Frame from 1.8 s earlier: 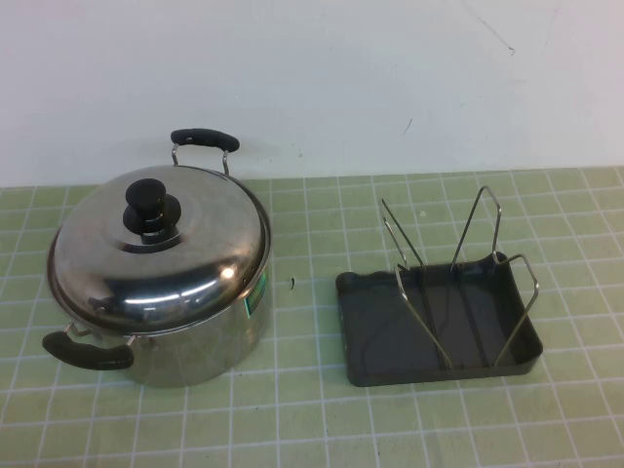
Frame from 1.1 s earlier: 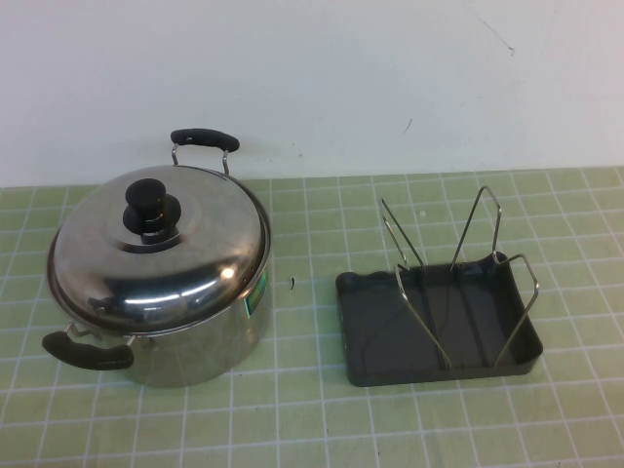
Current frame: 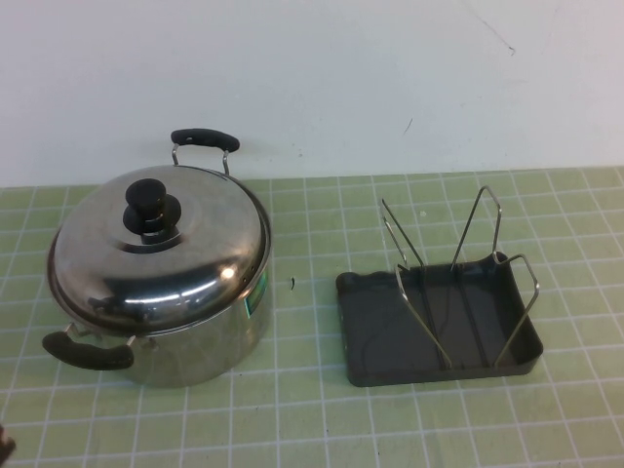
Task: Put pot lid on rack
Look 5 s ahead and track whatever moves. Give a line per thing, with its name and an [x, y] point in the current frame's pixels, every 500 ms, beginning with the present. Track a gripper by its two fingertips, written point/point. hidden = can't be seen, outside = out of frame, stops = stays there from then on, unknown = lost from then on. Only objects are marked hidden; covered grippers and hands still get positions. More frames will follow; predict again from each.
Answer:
steel pot lid with black knob: [158, 248] [158, 248] [158, 248] [158, 247] [179, 181] [211, 206] [242, 231] [273, 255] [273, 254] [275, 260] [280, 266]
robot's left gripper: outside [19, 189]/[90, 194] [110, 151]/[170, 155] [151, 178]/[186, 182] [143, 94]/[171, 95] [272, 185]/[290, 205] [241, 133]/[257, 141] [250, 149]/[266, 156] [250, 149]/[265, 155] [255, 156]/[269, 162] [264, 172]/[279, 181]
robot's right gripper: outside outside outside outside outside outside outside [450, 306]/[468, 298] [412, 279]/[427, 291] [408, 221]/[407, 244] [318, 189]/[319, 213]

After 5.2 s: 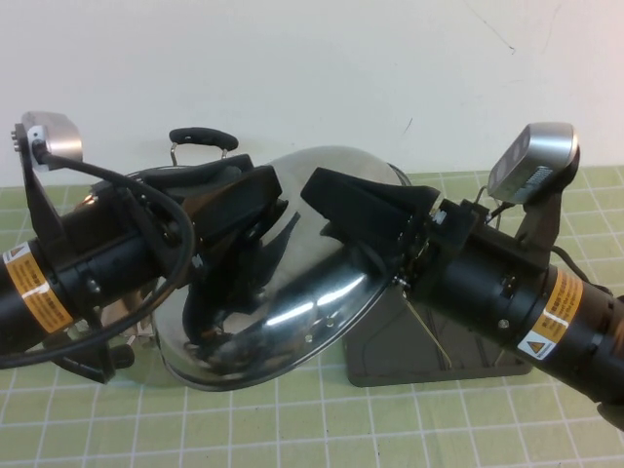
steel pot lid with black knob: [283, 268] [322, 223] [362, 177] [418, 174] [451, 186] [450, 219] [450, 246] stops
robot's left gripper: [264, 173]/[279, 181] [259, 165]/[280, 177] [143, 132]/[159, 121] [119, 151]/[125, 149] [130, 165]/[132, 165] [137, 176]/[137, 176] [87, 182]/[87, 182] [42, 210]/[42, 210] outside [55, 353]/[55, 353] [104, 402]/[104, 402]
robot's right gripper: [310, 183]/[311, 198] [304, 205]/[306, 210] [363, 167]/[365, 166] [423, 172]/[433, 164] [404, 213]/[414, 207] [394, 231]/[413, 222] [449, 136]/[479, 121] outside outside outside outside

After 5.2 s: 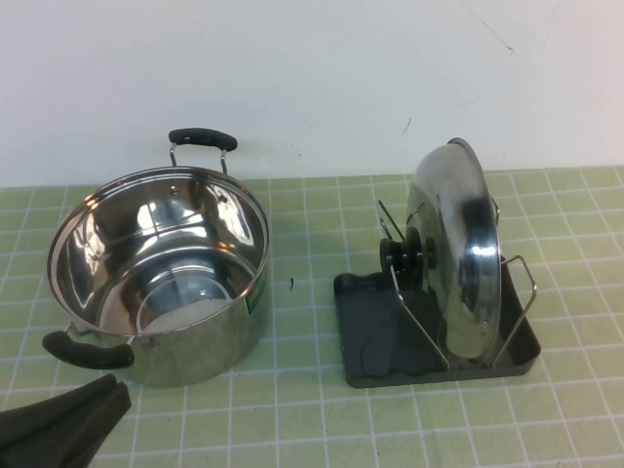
robot's left gripper: [106, 403]/[106, 403] [110, 408]/[110, 408] [111, 409]/[111, 409] [111, 409]/[111, 409] [111, 409]/[111, 409] [111, 409]/[111, 409] [112, 410]/[112, 410] outside outside outside outside

